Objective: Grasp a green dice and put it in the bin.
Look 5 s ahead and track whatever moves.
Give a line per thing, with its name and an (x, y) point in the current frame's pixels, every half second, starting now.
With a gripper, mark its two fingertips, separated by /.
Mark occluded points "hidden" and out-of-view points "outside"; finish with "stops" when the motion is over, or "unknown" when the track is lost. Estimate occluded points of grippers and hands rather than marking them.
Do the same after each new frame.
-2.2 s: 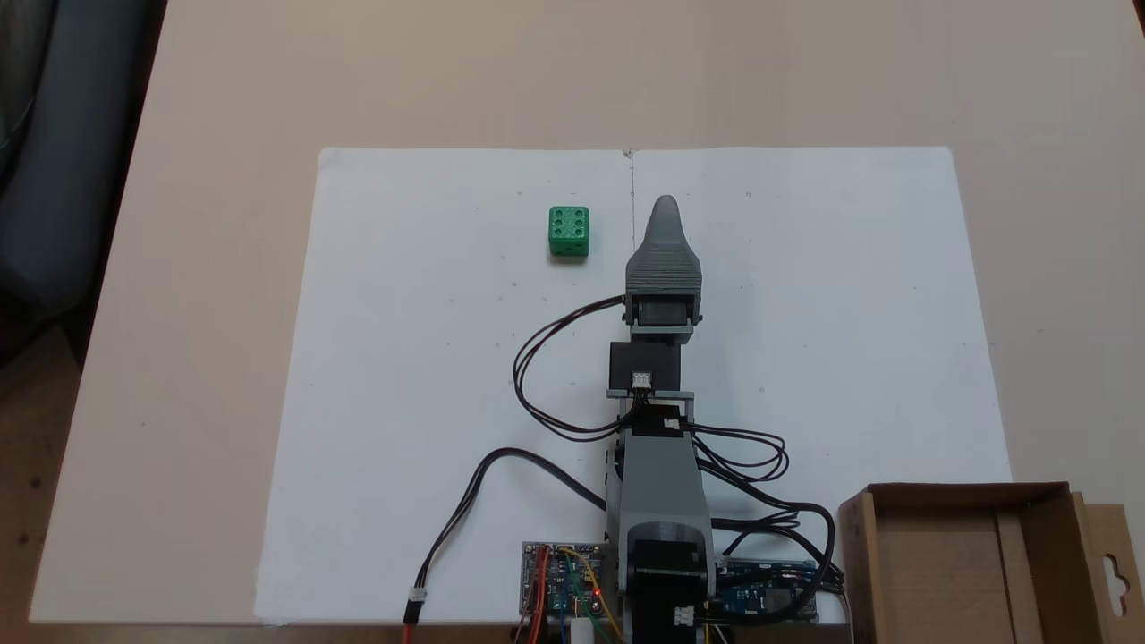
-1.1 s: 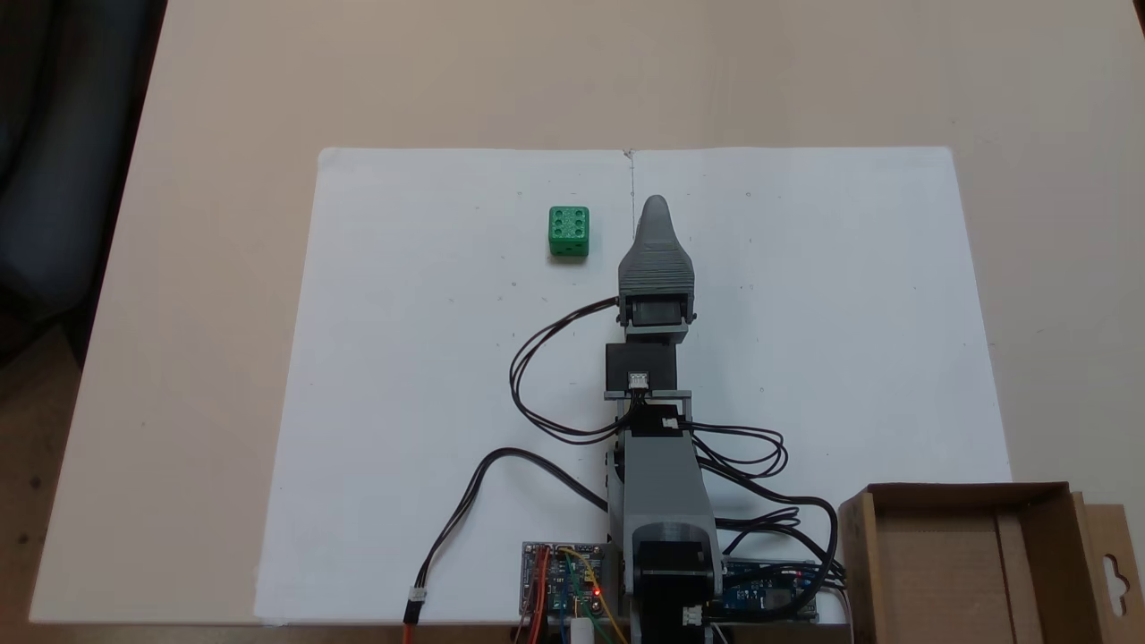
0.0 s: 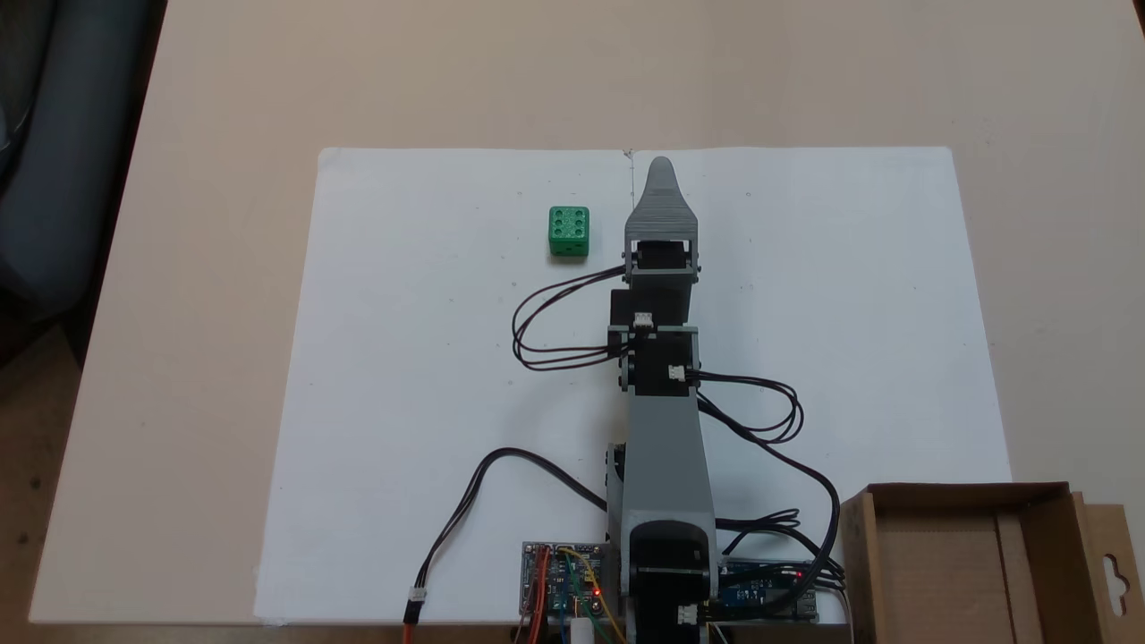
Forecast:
gripper: (660, 139)/(655, 181) (663, 59)/(658, 127) (652, 44)/(650, 125) (619, 93)/(611, 170) (572, 90)/(566, 163) (560, 100)/(556, 168) (566, 114)/(561, 177) (572, 121)/(565, 182) (572, 124)/(564, 185) (576, 130)/(565, 190) (553, 130)/(544, 190)

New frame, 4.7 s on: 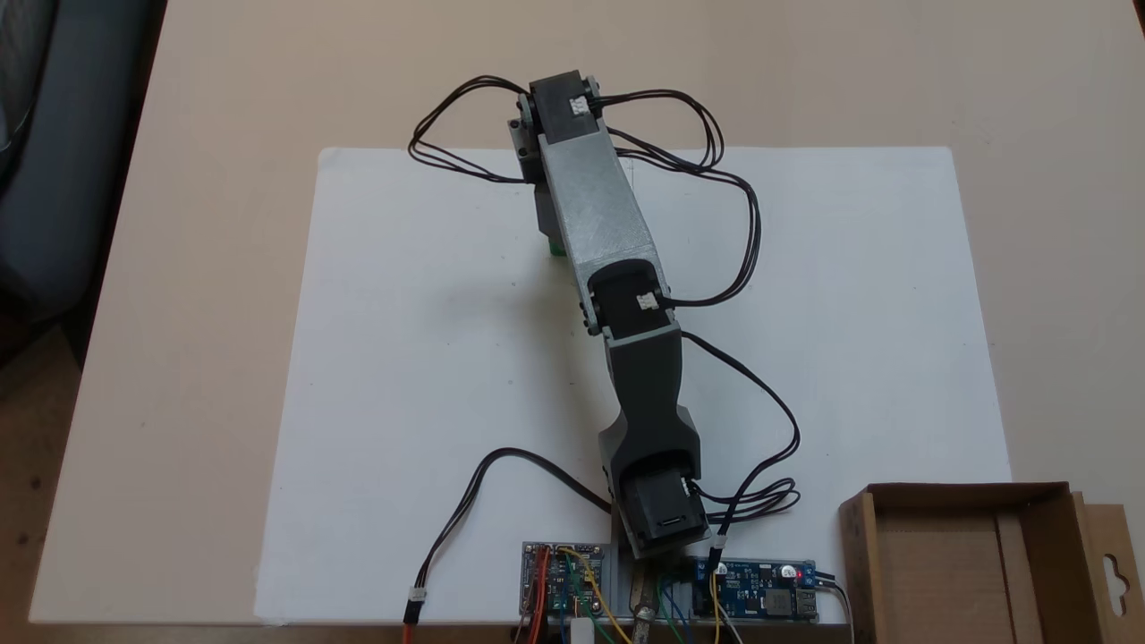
gripper: (563, 133)/(554, 193) (556, 133)/(546, 193) (560, 134)/(550, 194) (563, 149)/(553, 207) (560, 147)/(550, 204) (561, 157)/(551, 213) (562, 166)/(552, 220) (565, 168)/(555, 220) (565, 168)/(555, 220) (563, 167)/(555, 219) (570, 163)/(564, 215)

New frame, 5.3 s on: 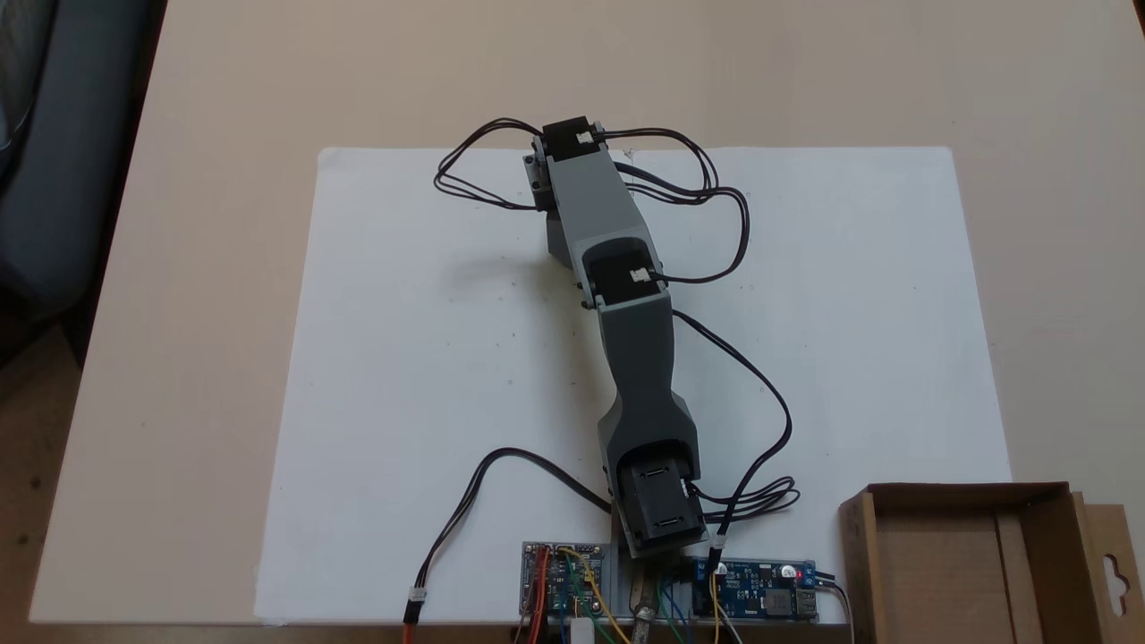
gripper: (570, 175)/(565, 216) (568, 186)/(564, 216) (587, 169)/(582, 197) (691, 115)/(678, 147) (956, 178)/(926, 206) (1102, 402)/(1057, 417) (1108, 524)/(1063, 532) (1103, 556)/(1052, 562) (1141, 534)/(1055, 545) (1048, 151)/(982, 212) (731, 48)/(718, 120)

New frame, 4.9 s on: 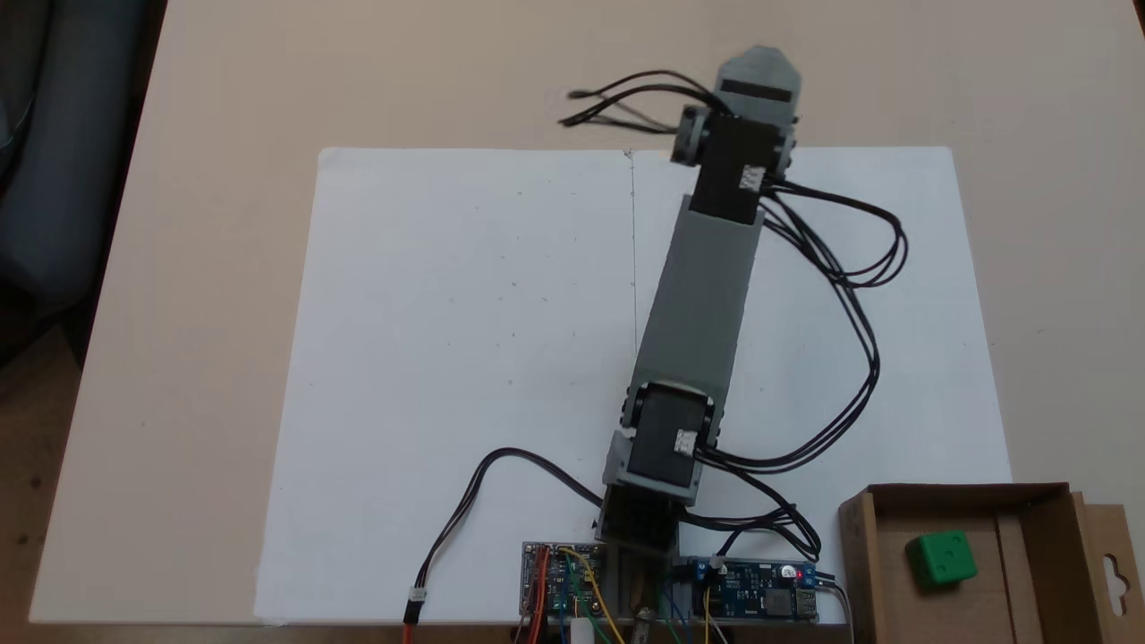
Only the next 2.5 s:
gripper: (763, 14)/(745, 89) (669, 101)/(664, 165) (656, 146)/(653, 199) (648, 229)/(646, 272) (657, 207)/(653, 230) (667, 222)/(663, 218)

